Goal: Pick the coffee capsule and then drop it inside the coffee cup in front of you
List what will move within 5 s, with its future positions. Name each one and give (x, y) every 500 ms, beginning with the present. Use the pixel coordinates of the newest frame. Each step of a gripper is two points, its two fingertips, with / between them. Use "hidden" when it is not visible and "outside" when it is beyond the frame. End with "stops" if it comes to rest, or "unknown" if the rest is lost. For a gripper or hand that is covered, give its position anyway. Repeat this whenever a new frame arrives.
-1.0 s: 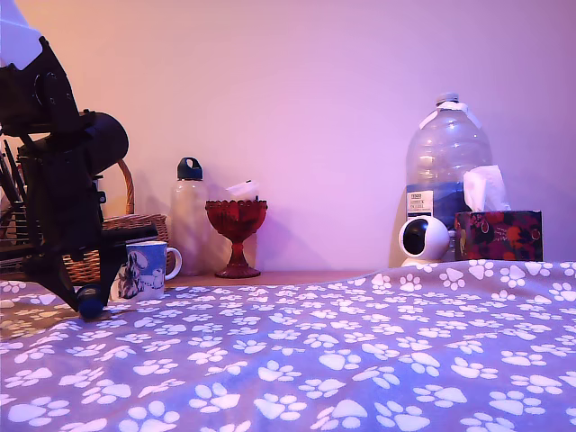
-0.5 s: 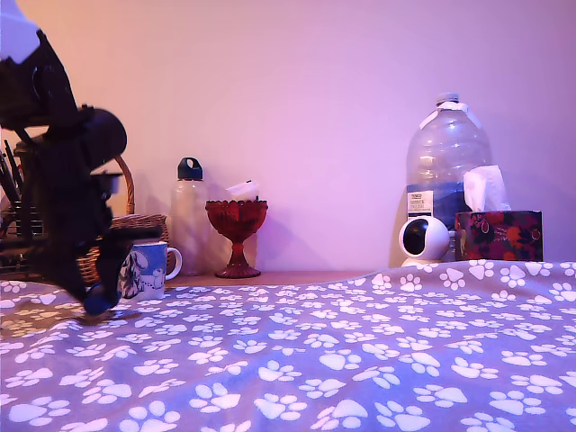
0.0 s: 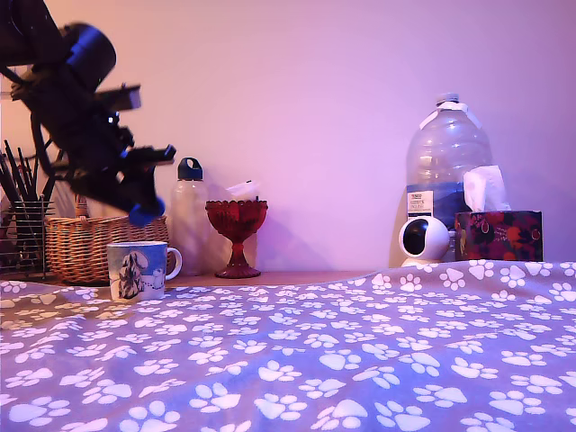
blue coffee capsule: (146, 212) (138, 194) (137, 183) (136, 196) (133, 215) (131, 234) (130, 238) (136, 240) (141, 242) stops
gripper: (140, 217)/(156, 215) (139, 190)/(154, 190) (132, 180)/(147, 178) (135, 216)/(150, 213) (128, 237)/(144, 235) (127, 237)/(143, 235) (122, 237)/(147, 235) (123, 239)/(156, 236) (132, 190)/(143, 189) (122, 150)/(123, 150) (88, 147)/(88, 147)

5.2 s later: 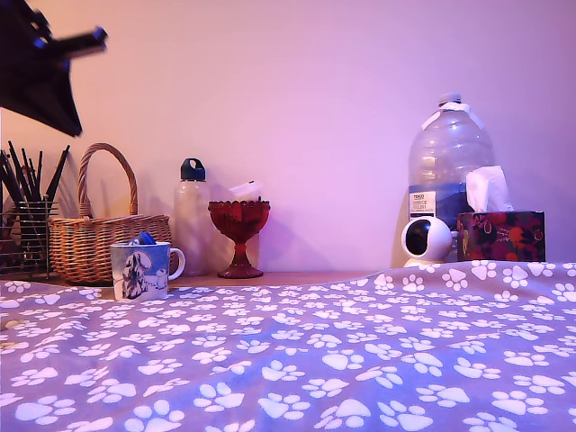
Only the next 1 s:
gripper: (75, 133)/(76, 133) (16, 188)/(17, 188) outside

